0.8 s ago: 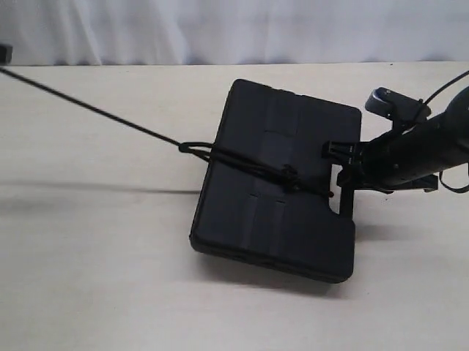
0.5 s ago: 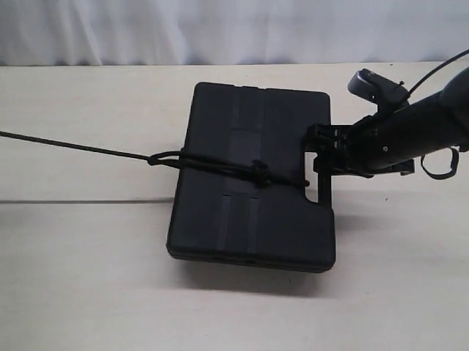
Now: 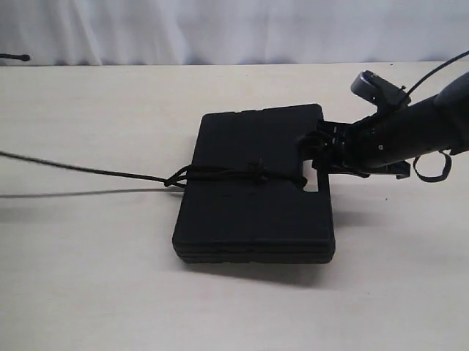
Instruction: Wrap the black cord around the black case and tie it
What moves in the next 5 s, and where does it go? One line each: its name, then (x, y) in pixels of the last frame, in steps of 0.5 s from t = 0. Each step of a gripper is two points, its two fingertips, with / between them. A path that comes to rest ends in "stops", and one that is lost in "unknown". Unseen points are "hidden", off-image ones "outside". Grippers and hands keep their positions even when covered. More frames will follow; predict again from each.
black case: (256, 184) (249, 183) (243, 182) (243, 182) (244, 184) (245, 185) (248, 182) stops
black cord: (170, 178) (167, 176) (164, 175) (164, 174) (166, 170) stops
robot's left gripper: outside outside/(27, 78) (125, 165)/(133, 187) (134, 169)/(139, 181) (120, 156)/(121, 158) (112, 166)/(113, 167) (132, 113)/(152, 142) (123, 148)/(126, 149) (30, 156)/(30, 156) outside outside
robot's right gripper: (312, 162)/(322, 167) (297, 157)/(306, 162) (297, 160)/(306, 164) (297, 160)/(306, 164) (300, 162)/(309, 166) (298, 176)/(306, 181) (301, 161)/(311, 167) (384, 118)/(390, 117) (437, 142)/(441, 140) outside outside

